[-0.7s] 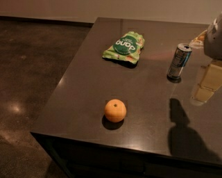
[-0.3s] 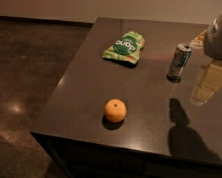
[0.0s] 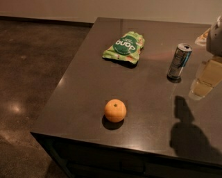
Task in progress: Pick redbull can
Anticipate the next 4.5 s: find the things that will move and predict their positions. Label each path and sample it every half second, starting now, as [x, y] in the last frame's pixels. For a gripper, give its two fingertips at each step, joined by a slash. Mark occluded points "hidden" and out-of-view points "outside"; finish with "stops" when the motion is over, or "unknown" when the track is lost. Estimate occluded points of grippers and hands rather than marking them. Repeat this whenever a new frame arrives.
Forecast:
Red Bull can: [179, 62] [179, 62] [179, 62] [179, 62] [179, 62] [179, 62] [179, 60] [177, 56] [171, 49] [165, 44]
robot gripper: [194, 97]/[196, 42] [191, 83]/[210, 40] [186, 74]/[213, 42] [179, 68]/[209, 46] [174, 66]/[203, 47] [172, 65]/[196, 48] [172, 61]/[188, 49] [172, 55]/[181, 47] [166, 47]/[176, 39] [162, 42]/[171, 34]

